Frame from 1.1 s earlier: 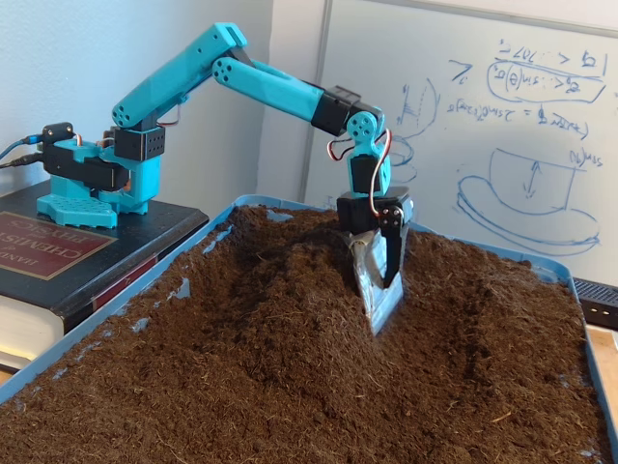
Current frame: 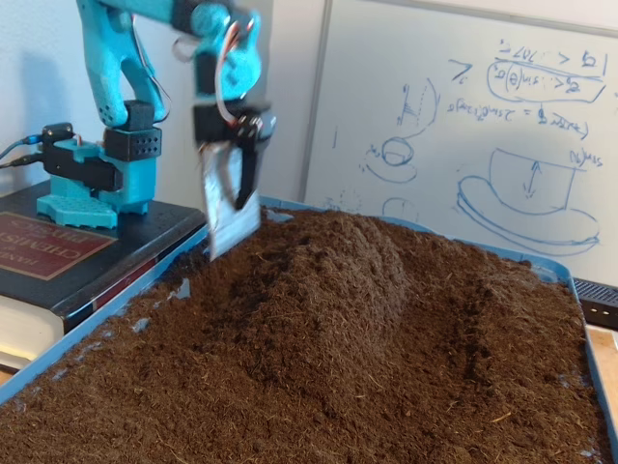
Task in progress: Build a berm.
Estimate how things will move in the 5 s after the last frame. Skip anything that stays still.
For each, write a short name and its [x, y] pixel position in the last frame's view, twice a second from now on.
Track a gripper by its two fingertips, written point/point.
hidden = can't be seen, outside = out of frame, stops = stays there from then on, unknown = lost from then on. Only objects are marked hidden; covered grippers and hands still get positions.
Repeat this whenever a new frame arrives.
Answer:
metal scoop blade: [232, 200] [191, 288] [218, 289] [232, 284] [231, 270] [230, 256] [244, 247] [254, 231] [255, 203] [223, 213] [210, 219]
robot gripper: [238, 210]/[228, 207] [202, 298]/[189, 294] [235, 300]/[219, 296] [250, 294]/[234, 291] [246, 279]/[232, 278] [241, 264]/[230, 264] [259, 256]/[246, 256] [269, 239]/[256, 239] [269, 207]/[257, 208] [236, 218]/[225, 218] [223, 225]/[212, 224]

